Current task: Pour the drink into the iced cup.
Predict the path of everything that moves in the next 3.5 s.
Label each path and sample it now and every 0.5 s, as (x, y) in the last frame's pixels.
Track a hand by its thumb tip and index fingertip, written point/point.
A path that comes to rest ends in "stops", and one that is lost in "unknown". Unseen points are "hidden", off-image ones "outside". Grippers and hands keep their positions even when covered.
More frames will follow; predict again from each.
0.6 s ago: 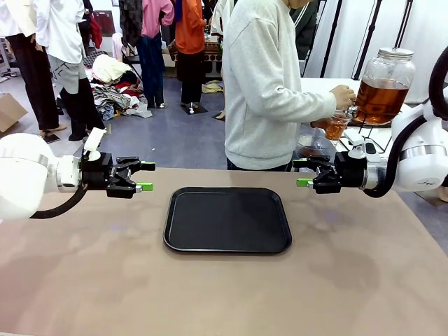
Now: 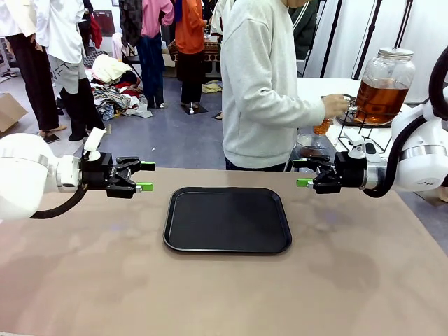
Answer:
clear plastic cup of iced tea: (323, 123) (332, 104) (342, 91) (351, 95) stops
hand on the left: outside outside (345, 87)/(350, 85) (356, 93)/(359, 90) (347, 99)/(351, 94) (314, 106)/(317, 102) outside outside

